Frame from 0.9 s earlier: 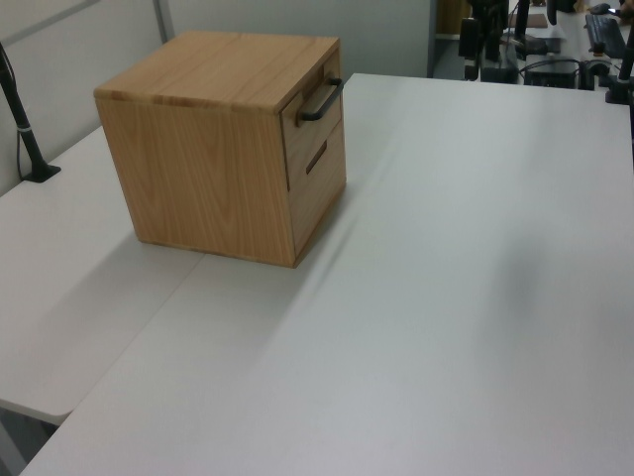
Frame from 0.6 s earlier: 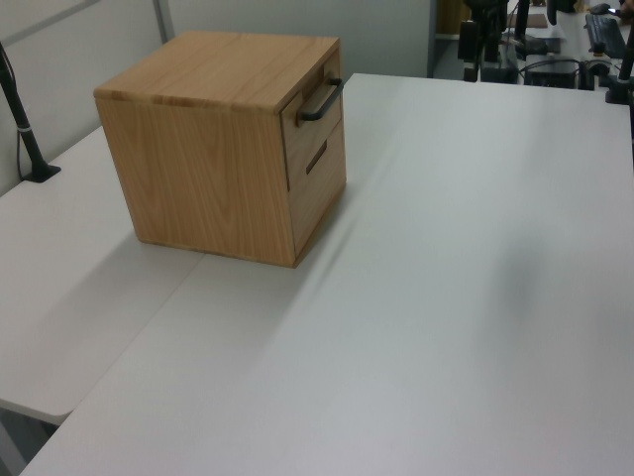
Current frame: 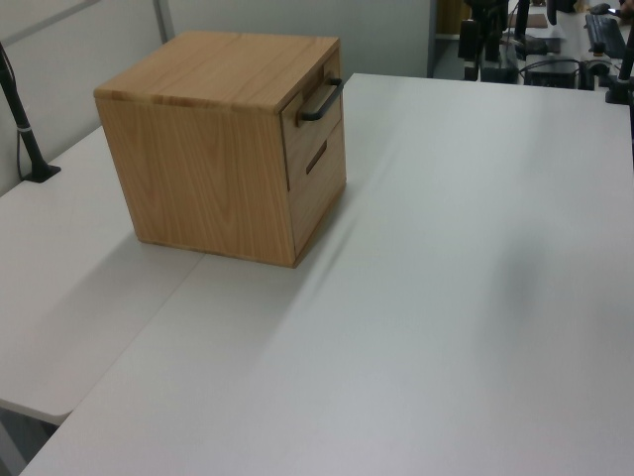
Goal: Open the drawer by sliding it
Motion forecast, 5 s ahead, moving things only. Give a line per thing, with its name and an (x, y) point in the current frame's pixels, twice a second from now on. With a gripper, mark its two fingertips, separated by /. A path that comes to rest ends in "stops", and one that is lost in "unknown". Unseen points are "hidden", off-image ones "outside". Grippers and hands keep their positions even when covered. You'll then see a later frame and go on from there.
wooden drawer with black handle: (243, 111) (243, 111) (243, 111) (243, 111) (243, 111) (245, 111) (256, 112) (283, 115) (329, 120) (352, 122) (367, 121)
gripper: (491, 61)/(471, 80) (487, 67)/(469, 84) (448, 78)/(424, 91) (397, 88)/(356, 74) (360, 109)/(327, 86) (338, 111)/(325, 101) (335, 107)/(329, 102) (379, 111)/(373, 107) (440, 115)/(433, 113) (456, 118)/(449, 116) (472, 113)/(463, 112)

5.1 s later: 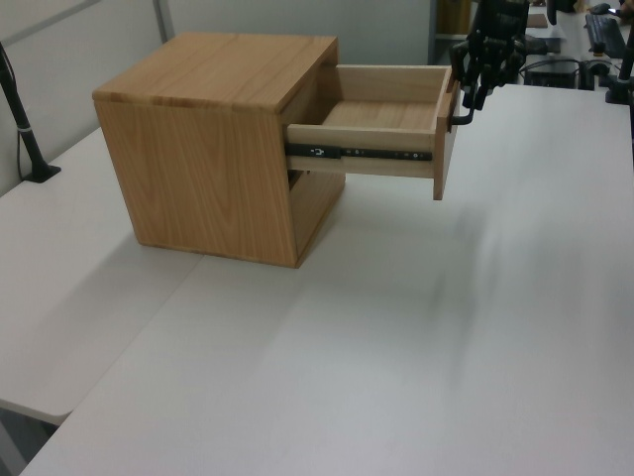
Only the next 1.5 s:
wooden drawer with black handle: (371, 120) (350, 122) (321, 119) (321, 119)
gripper: (476, 110)/(467, 109) (463, 110)/(436, 105) (445, 105)/(402, 94) (496, 74)/(462, 78)

